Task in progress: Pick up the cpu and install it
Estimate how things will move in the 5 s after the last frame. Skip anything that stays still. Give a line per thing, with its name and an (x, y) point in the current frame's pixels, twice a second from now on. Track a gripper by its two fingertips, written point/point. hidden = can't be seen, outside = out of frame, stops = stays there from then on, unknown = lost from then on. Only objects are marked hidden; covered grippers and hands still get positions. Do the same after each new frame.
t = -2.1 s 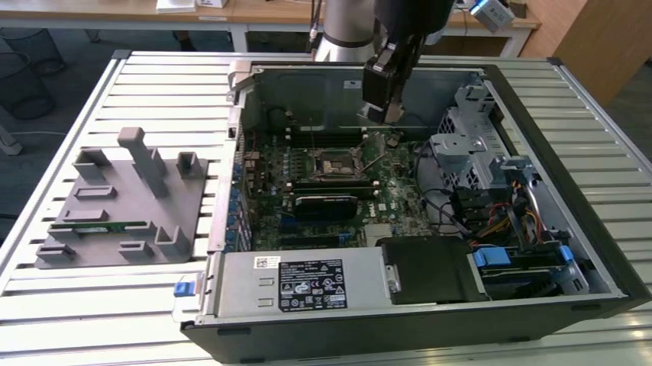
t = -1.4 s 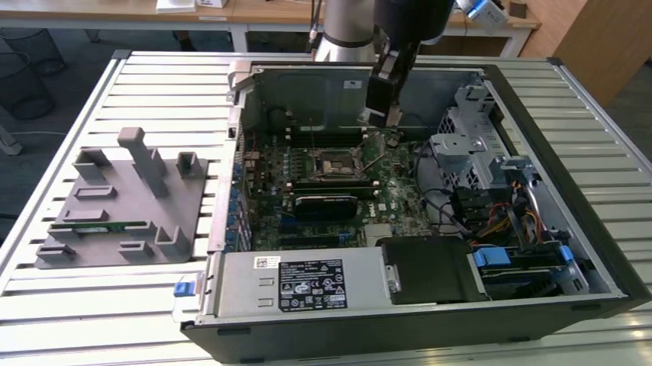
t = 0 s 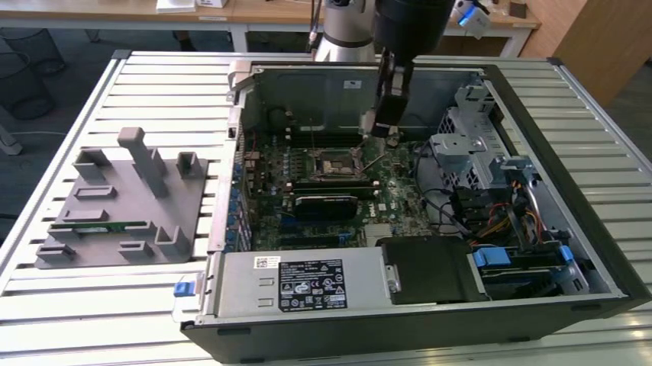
square silver CPU: (379, 124) (377, 126) (371, 128) (362, 129) (361, 131) (361, 132) (361, 134) (362, 136) stops
gripper: (378, 121)/(377, 142) (376, 123)/(377, 145) (370, 124)/(371, 146) (362, 125)/(363, 147) (362, 126)/(362, 148) (363, 128)/(361, 149) (365, 129)/(359, 150) (366, 132)/(357, 151) (367, 134)/(356, 152) stops

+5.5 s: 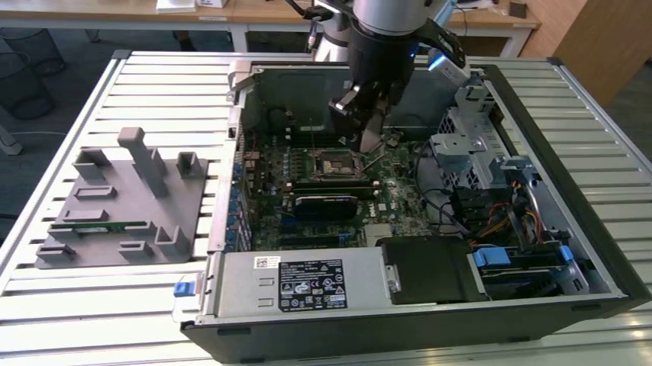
gripper: (371, 140)/(352, 155) (373, 143)/(351, 156) (373, 145)/(351, 156) (374, 147)/(350, 156) (375, 149)/(349, 157) (376, 151)/(349, 157) (376, 153)/(349, 157) (377, 155)/(349, 157) (377, 157)/(349, 158) stops

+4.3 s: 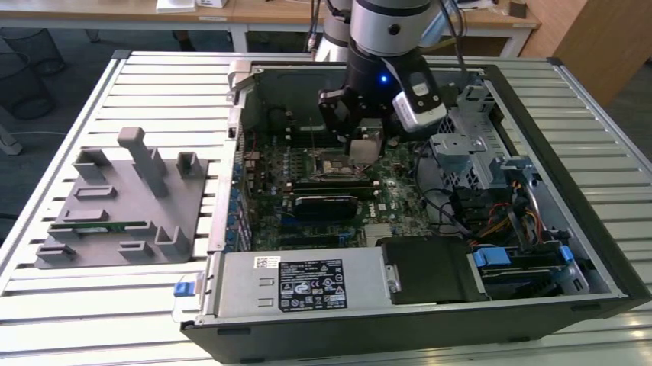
gripper: (377, 159)/(349, 158) (377, 161)/(349, 158) (377, 163)/(349, 158) (377, 165)/(349, 158) (376, 167)/(350, 159) (376, 169)/(350, 159) (375, 171)/(351, 160) (375, 173)/(352, 160) (374, 176)/(352, 161) stops

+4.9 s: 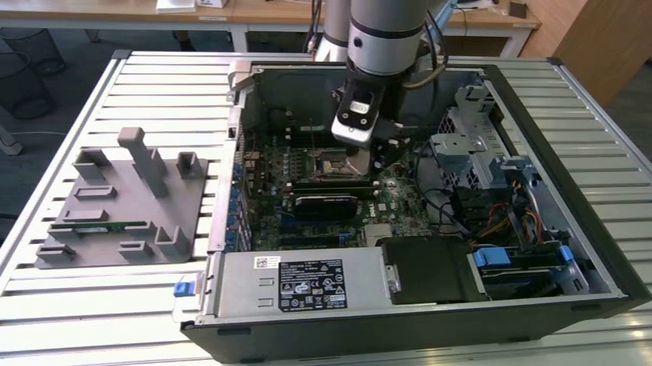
square silver CPU: (360, 161) (354, 160) (350, 158) (346, 156) (345, 156) (344, 157) (342, 158) stops
gripper: (372, 179)/(354, 162) (365, 178)/(348, 161) (359, 175)/(342, 158) (357, 172)/(341, 155) (355, 174)/(341, 157) (354, 177)/(342, 158) (352, 177)/(341, 158) (349, 174)/(338, 156) (347, 175)/(337, 157) (345, 177)/(338, 159) (343, 179)/(339, 160)

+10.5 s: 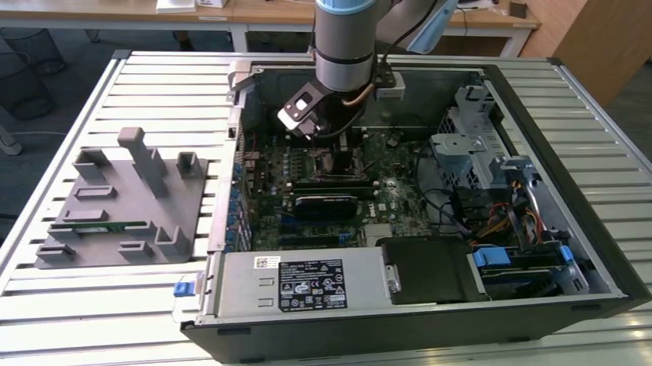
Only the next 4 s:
gripper: (337, 179)/(335, 160) (338, 179)/(335, 159) (338, 176)/(335, 156) (338, 171)/(336, 158) (337, 166)/(337, 161) (337, 162)/(337, 162) stops

